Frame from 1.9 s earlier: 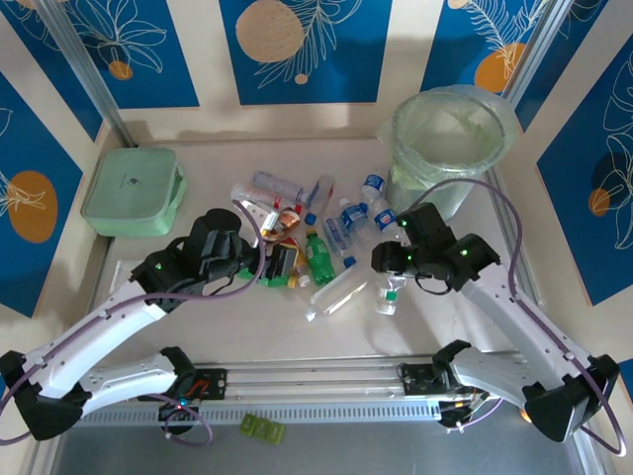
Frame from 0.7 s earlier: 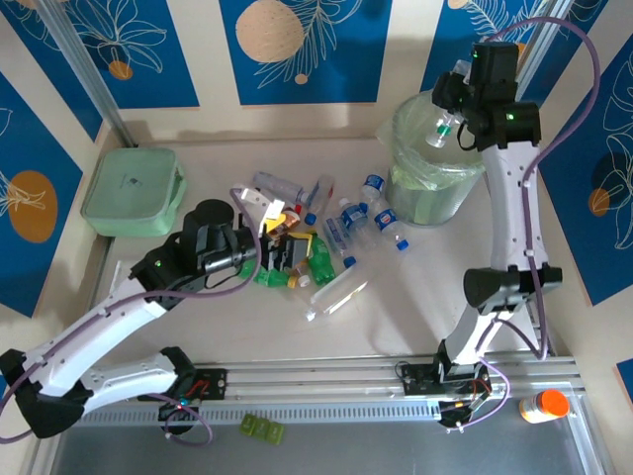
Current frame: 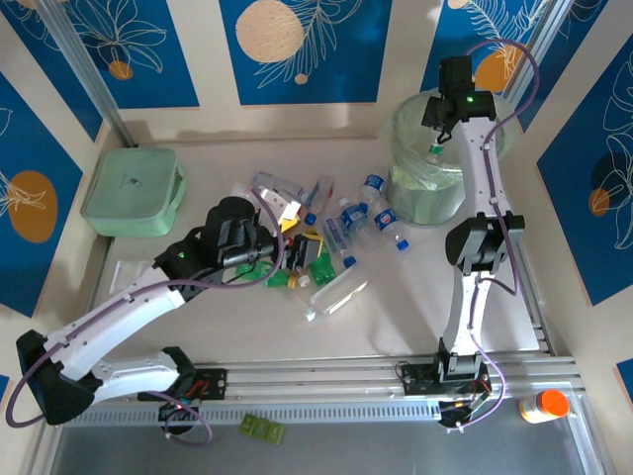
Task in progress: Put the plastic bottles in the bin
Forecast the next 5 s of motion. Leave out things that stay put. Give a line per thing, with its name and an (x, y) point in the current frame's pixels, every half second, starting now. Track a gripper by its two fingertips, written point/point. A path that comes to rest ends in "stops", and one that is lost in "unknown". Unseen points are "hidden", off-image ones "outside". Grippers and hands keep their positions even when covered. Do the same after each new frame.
clear bottle with green label: (441, 130) (440, 144) hidden hidden hidden hidden hidden hidden hidden hidden hidden
robot's left gripper: (298, 221)/(321, 240) (297, 223)/(320, 242) (291, 221)/(316, 238) (289, 219)/(314, 237) (285, 217)/(311, 235) (279, 217)/(306, 235) (267, 219)/(294, 236) (261, 232)/(288, 248) (290, 265)/(313, 283) (314, 283)/(333, 305) (320, 288)/(336, 309)
robot's right gripper: (437, 118)/(457, 123) (423, 149)/(440, 154) (416, 160)/(438, 166) (411, 160)/(441, 169) (417, 142)/(447, 152) (419, 128)/(451, 139) (412, 125)/(437, 131) (393, 173)/(393, 172) (406, 248)/(412, 248) (412, 260)/(432, 262) (411, 268)/(431, 270)

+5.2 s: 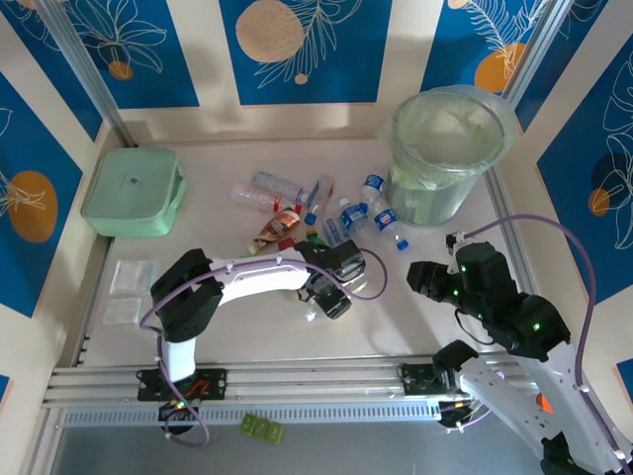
clear square bottle with white cap: (338, 291) (339, 289) (360, 256) (367, 241) (364, 239) (367, 238) (378, 217) (412, 148) (460, 90) (451, 112) (446, 131)
robot's left gripper: (321, 289)/(337, 308) (324, 290)/(336, 304) (343, 261)/(351, 271) (354, 254)/(354, 260) (354, 253)/(353, 259) (354, 254)/(353, 263) (283, 214)/(304, 234) (255, 219)/(284, 237) stops
robot's right gripper: (413, 268)/(433, 271) (414, 266)/(432, 269) (388, 254)/(409, 249) (376, 221)/(384, 220) (366, 227)/(366, 224) (361, 230)/(362, 228) (375, 212)/(382, 212) (406, 135)/(421, 140) (458, 79)/(478, 86) (445, 106)/(463, 111) (430, 137)/(446, 142)

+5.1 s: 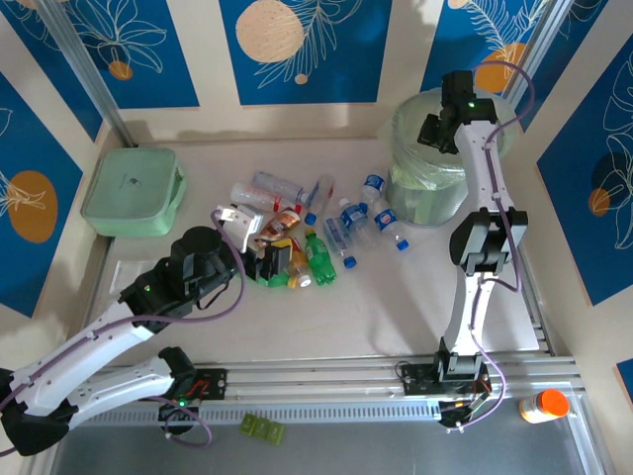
clear square bottle with white cap: (445, 134) (439, 147) (434, 151) hidden hidden hidden hidden hidden hidden hidden hidden
robot's left gripper: (255, 221)/(287, 239) (254, 220)/(286, 238) (249, 218)/(283, 235) (248, 217)/(282, 235) (245, 222)/(280, 238) (241, 233)/(275, 243) (230, 236)/(261, 220) (224, 212)/(240, 185) (234, 204)/(244, 178) (237, 206)/(245, 188) (238, 204)/(244, 191)
robot's right gripper: (429, 140)/(445, 145) (420, 160)/(435, 164) (417, 153)/(442, 161) (427, 131)/(457, 140) (384, 154)/(416, 154) (364, 232)/(388, 224) (358, 263)/(380, 257) stops

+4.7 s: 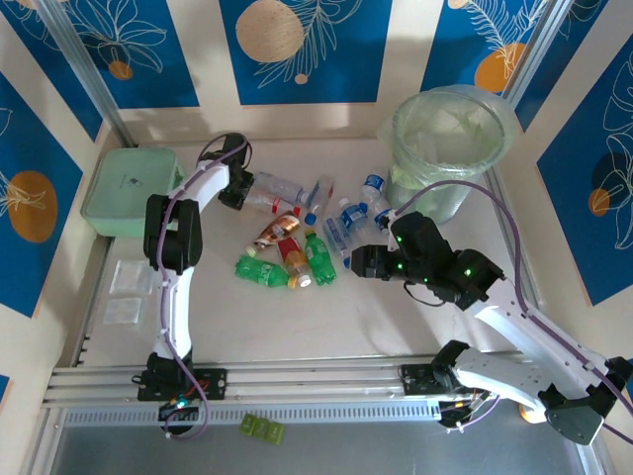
clear bottle with red cap: (263, 201) (260, 199) (253, 195) (260, 202) (289, 215) (306, 218) (311, 225) (319, 226) (364, 178) (418, 114) (434, 113)
robot's left gripper: (238, 204)/(244, 191) (234, 201)/(240, 189) (225, 195)/(232, 182) (219, 188)/(228, 176) (282, 184)/(287, 177) (300, 176)/(300, 177) (306, 182)/(305, 183) (298, 186)/(301, 190) (253, 191)/(278, 197) (260, 214)/(286, 222) (263, 211)/(289, 219)
robot's right gripper: (356, 258)/(378, 258) (356, 259)/(378, 259) (359, 259)/(381, 259) (356, 253)/(379, 252) (329, 234)/(351, 229) (304, 226)/(315, 227) (302, 224)/(307, 226) (312, 229)/(317, 230) (371, 166)/(387, 166) (415, 101)/(435, 100) (446, 115)/(463, 115)

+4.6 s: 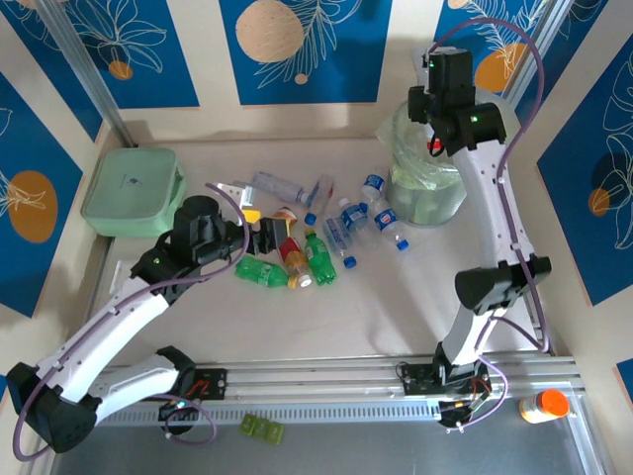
clear bottle with red cap: (428, 101) (436, 115) (443, 130) (451, 144) (452, 149) stops
green bottle with yellow cap: (264, 273) (264, 273) (264, 273) (264, 273) (264, 273) (264, 273) (264, 273) (264, 273) (264, 274) (264, 274) (272, 257)
robot's left gripper: (261, 214)/(287, 222) (264, 211)/(289, 219) (265, 212)/(291, 220) (265, 212)/(291, 219) (262, 211)/(289, 217) (253, 212)/(281, 217) (226, 254)/(253, 236) (228, 279)/(245, 252) (244, 281)/(256, 257) (249, 279)/(257, 261) (244, 265)/(255, 248)
robot's right gripper: (422, 98)/(442, 97) (445, 123)/(462, 123) (439, 155)/(454, 156) (438, 154)/(465, 156) (431, 142)/(458, 143) (388, 145)/(416, 142) (371, 230)/(396, 227) (384, 240)/(409, 239) (388, 249)/(411, 248) (390, 249)/(414, 248) (383, 254)/(406, 251)

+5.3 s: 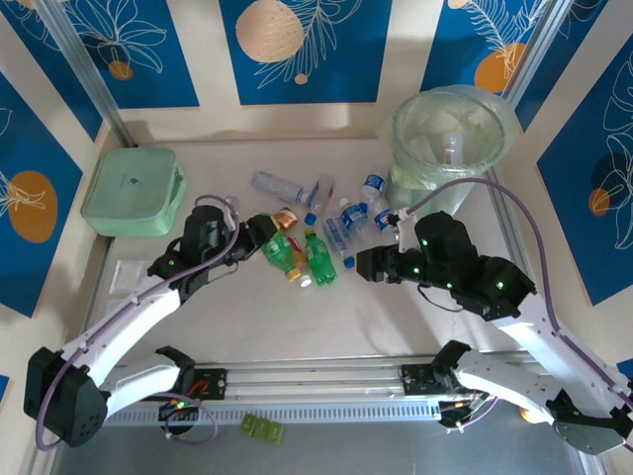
green bottle with yellow cap: (277, 247) (293, 243) (310, 239) (320, 241) (333, 242) (392, 176) (432, 123) (438, 113) (423, 138) (418, 142) (416, 143)
robot's left gripper: (264, 236)/(275, 226) (302, 212)/(304, 212) (313, 218)/(311, 221) (313, 218)/(310, 223) (257, 195)/(276, 207) (259, 213)/(282, 223) (264, 220)/(286, 230) (268, 221)/(290, 231) (268, 221)/(290, 231) (266, 219)/(289, 230) (259, 217)/(285, 227)
robot's right gripper: (357, 257)/(378, 252) (315, 251)/(334, 243) (303, 244)/(312, 241) (305, 246)/(311, 244) (327, 246)/(339, 244) (390, 182)/(409, 184) (444, 100)/(465, 105) (424, 124)/(441, 131) (414, 148)/(429, 156) (407, 148)/(431, 158) (428, 124)/(453, 132)

